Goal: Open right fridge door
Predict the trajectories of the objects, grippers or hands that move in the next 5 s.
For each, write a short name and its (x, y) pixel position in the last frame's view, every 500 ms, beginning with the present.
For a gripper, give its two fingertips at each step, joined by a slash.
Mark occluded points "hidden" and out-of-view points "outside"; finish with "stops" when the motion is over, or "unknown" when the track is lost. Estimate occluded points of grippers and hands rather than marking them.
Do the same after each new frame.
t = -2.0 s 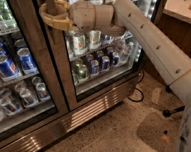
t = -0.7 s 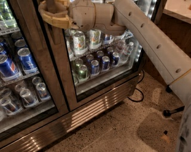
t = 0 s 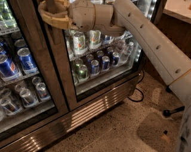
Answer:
robot gripper: (40, 6)/(41, 4) (40, 6)/(41, 4) (39, 5)/(41, 3) (39, 4)/(41, 2) (39, 3)/(40, 1) (39, 3)/(40, 1) (39, 3)/(40, 1) (39, 3)/(40, 1) (44, 23)/(39, 2) (50, 42)/(38, 2) (48, 43)/(38, 2)

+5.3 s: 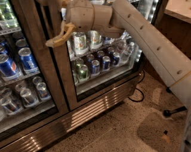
robot gripper: (47, 44)/(37, 1) (44, 45)/(37, 0) (44, 45)/(37, 0) (43, 46)/(37, 0) stops

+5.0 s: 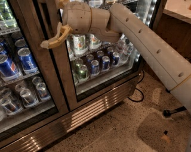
robot gripper: (42, 45)/(38, 0) (41, 45)/(38, 0) (41, 45)/(38, 0) (41, 45)/(38, 0) (41, 45)/(38, 0) (42, 45)/(38, 0) (42, 45)/(39, 0) (42, 45)/(39, 0) (41, 45)/(39, 0) (35, 30)/(40, 0) (33, 13)/(40, 0)

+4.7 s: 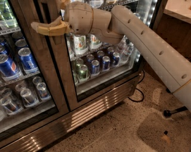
robot gripper: (32, 25)/(40, 0) (35, 8)/(40, 0) (38, 2)/(40, 0) (38, 2)/(40, 0) (39, 1)/(41, 0) (39, 1)/(41, 0) (39, 1)/(41, 0) (40, 1)/(42, 0) (40, 1)/(42, 0) stops

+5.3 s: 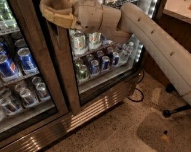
steel-framed glass fridge door: (100, 45) (100, 46) (100, 46) (101, 46) (101, 46) (101, 46) (101, 47) (102, 47) stops
robot gripper: (42, 1)/(44, 0) (43, 1)/(45, 0) (43, 1)/(45, 0) (44, 1)/(46, 0) (44, 1)/(47, 0) (45, 1)/(47, 0) (46, 1)/(48, 0) (48, 1)/(50, 0) (48, 1)/(50, 0) (49, 2)/(51, 0) (50, 2)/(52, 0)

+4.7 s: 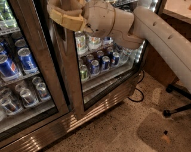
robot gripper: (49, 2)/(51, 0) (50, 2)/(52, 0) (51, 3)/(53, 0) (51, 3)/(53, 0) (52, 3)/(54, 1) (53, 4)/(55, 1) (53, 4)/(55, 1) (53, 8)/(55, 2) (51, 20)/(53, 3) (51, 35)/(52, 3) (56, 54)/(55, 0)

